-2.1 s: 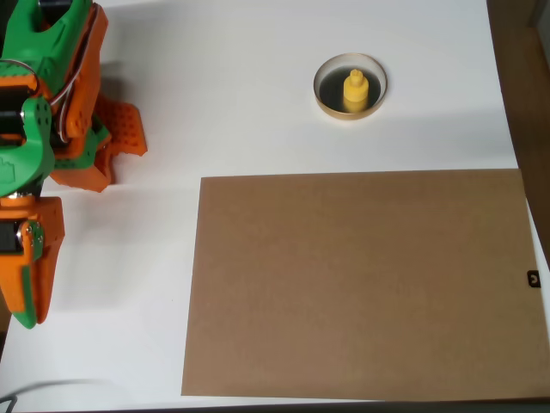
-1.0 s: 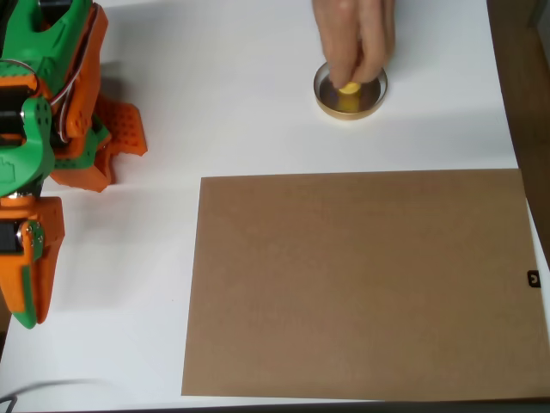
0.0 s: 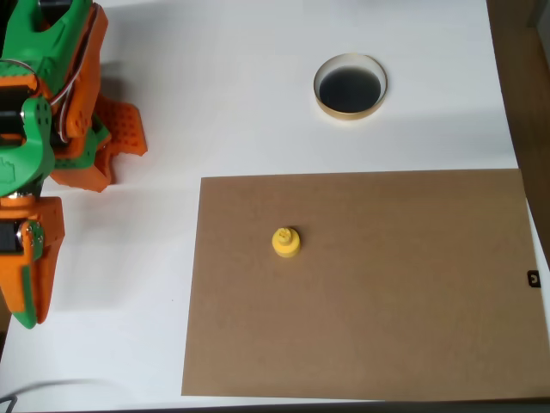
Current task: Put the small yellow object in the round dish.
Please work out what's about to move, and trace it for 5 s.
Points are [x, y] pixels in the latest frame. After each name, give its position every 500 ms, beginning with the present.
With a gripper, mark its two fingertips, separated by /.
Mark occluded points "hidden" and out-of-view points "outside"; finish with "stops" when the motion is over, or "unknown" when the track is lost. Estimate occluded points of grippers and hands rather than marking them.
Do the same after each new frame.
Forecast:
gripper: [36, 327]/[36, 327] [36, 327]/[36, 327] [27, 327]/[27, 327] [24, 326]/[7, 338] [11, 335]/outside [106, 300]/[110, 328] [166, 284]/[191, 310] [216, 271]/[250, 293] [250, 224]/[287, 233] [258, 236]/[296, 245] [276, 243]/[308, 252]

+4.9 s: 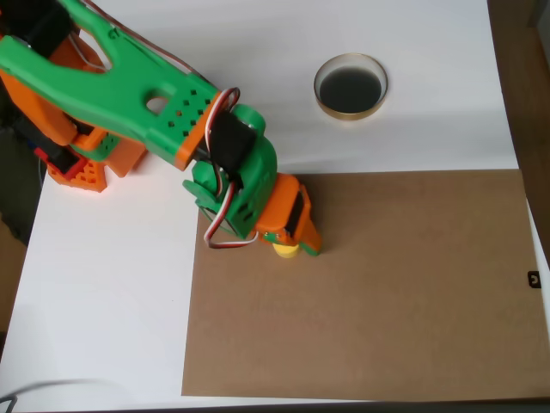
small yellow peg: [286, 242] [288, 245] [289, 234] [307, 159] [320, 111] [342, 89] [352, 80] stops
gripper: [274, 243]/[307, 252] [280, 241]/[298, 246] [271, 243]/[287, 248] [295, 161]/[313, 160] [310, 113]/[326, 108] [334, 94]/[349, 87] [341, 86]/[356, 80] [336, 86]/[370, 72] [322, 94]/[365, 73] [245, 175]/[293, 161] [133, 269]/[157, 284]

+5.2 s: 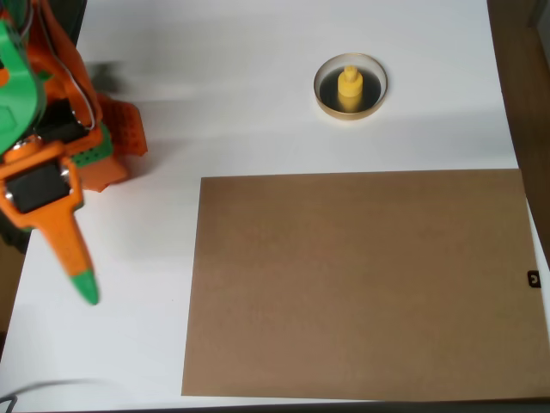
gripper: [94, 284]/[99, 306] [44, 298]/[18, 326] [36, 302]/[17, 318] [50, 304]/[50, 304] stops

